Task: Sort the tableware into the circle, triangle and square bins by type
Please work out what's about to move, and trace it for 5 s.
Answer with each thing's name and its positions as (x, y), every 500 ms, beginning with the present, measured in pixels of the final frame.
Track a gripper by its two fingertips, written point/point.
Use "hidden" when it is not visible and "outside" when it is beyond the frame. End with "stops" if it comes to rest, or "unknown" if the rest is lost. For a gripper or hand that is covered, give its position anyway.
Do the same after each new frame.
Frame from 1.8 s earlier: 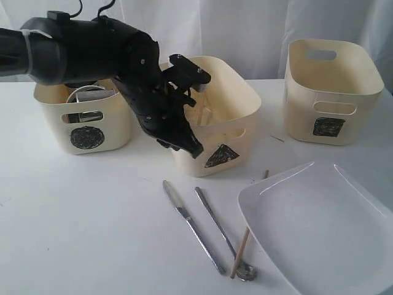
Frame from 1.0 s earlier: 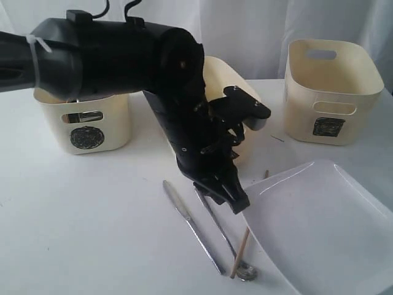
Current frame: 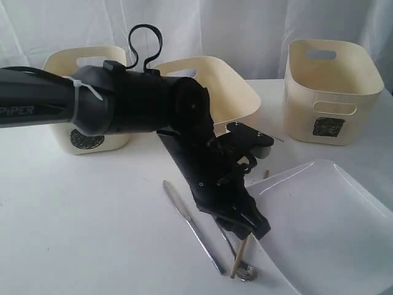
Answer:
robot's left gripper: (228, 222)/(250, 240) (229, 233)/(250, 251) (231, 238)/(252, 256) (233, 242)/(254, 259) (233, 243)/(253, 261) (242, 227)/(262, 245) (241, 230)/(261, 248) (240, 233)/(259, 251) (236, 239)/(256, 258) (240, 233)/(259, 251) (238, 238)/(258, 256)

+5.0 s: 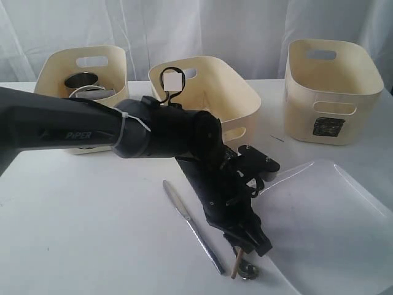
wooden chopstick: (251, 225) (251, 225) (251, 225) (251, 224) (250, 224) (248, 219) (241, 201) (259, 148) (283, 74) (235, 34) (223, 54)
long metal spoon: (226, 234) (226, 234) (226, 234) (225, 235) (225, 235) (222, 233) (204, 223) (201, 221) stops
metal table knife: (193, 226) (193, 226) (193, 226) (193, 226) (193, 226) (192, 224) (188, 215) stops
white square plate: (324, 230) (324, 230) (327, 229) (328, 229) (328, 229) (336, 234) (377, 258) (386, 263) stops
robot's left gripper: (238, 238)/(258, 256) (240, 235)/(259, 253) (243, 228)/(263, 245) (236, 242)/(255, 260) (239, 236)/(259, 254) (239, 250)/(246, 257) (214, 226)/(219, 232) (229, 175)/(235, 180) (251, 103)/(258, 108) (223, 55)/(230, 59) (208, 83)/(214, 86)

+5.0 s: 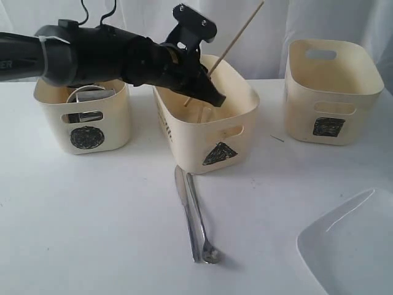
wooden chopstick: (223, 54) (212, 103) (202, 103) stops
robot's left gripper: (208, 83)/(214, 86) (201, 86)/(214, 94) (186, 91)/(200, 100) (158, 154)/(175, 160) (175, 175)/(193, 182) (169, 191)/(188, 195) (165, 209)/(198, 214) (169, 212)/(197, 215) (169, 211)/(197, 214) (169, 214)/(196, 217) (168, 218)/(195, 221)

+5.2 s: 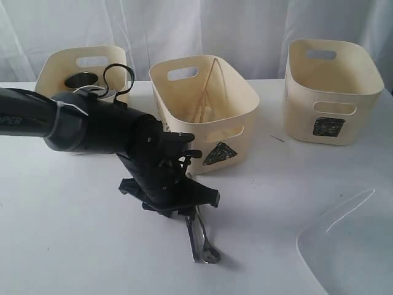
long metal spoon: (201, 221) (201, 221) (201, 221) (201, 221) (201, 221) (201, 221) (201, 221) (190, 222) (169, 221) (157, 221) (157, 221)
metal table knife: (187, 213) (187, 213) (187, 213) (187, 213) (187, 213) (187, 213) (187, 213) (182, 214) (163, 212) (154, 211) (154, 211)
robot's left gripper: (171, 217)/(198, 220) (175, 215)/(202, 217) (173, 219)/(200, 221) (171, 220)/(199, 223) (167, 225)/(194, 228) (222, 193)/(224, 194) (226, 217)/(228, 218) (202, 234)/(204, 235) (167, 229)/(168, 231) (181, 218)/(183, 219) (174, 201)/(177, 203)

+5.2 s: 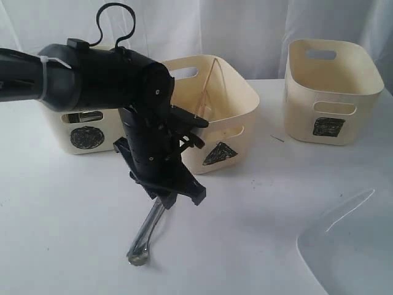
long metal spoon: (157, 221) (157, 221) (157, 221) (159, 221) (167, 224) (172, 223) (202, 198) (233, 109) (223, 61) (211, 104) (186, 122)
robot's left gripper: (158, 195)/(175, 206) (151, 210)/(176, 222) (156, 217)/(181, 228) (150, 217)/(173, 230) (165, 228)/(174, 233) (163, 232)/(168, 235) (205, 224)/(211, 227) (236, 104)/(242, 107) (220, 74)/(225, 76) (207, 85)/(218, 90) (193, 83)/(207, 89)

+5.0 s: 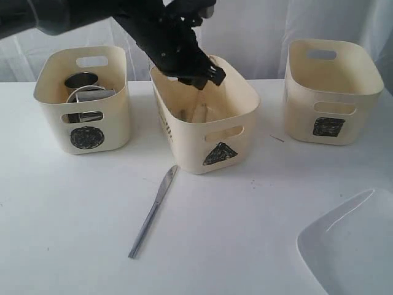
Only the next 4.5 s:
metal table knife: (153, 211) (153, 211) (153, 211) (153, 211) (153, 211) (153, 211) (154, 214) (156, 217) (128, 222) (133, 168)
robot's left gripper: (193, 83)/(207, 89) (164, 114)/(178, 120) (140, 173)/(154, 182) (139, 195)/(162, 208) (139, 207)/(163, 219) (134, 225)/(159, 236) (144, 245)/(158, 252) (133, 243)/(143, 249) (108, 236)/(117, 244) (110, 187)/(119, 194)

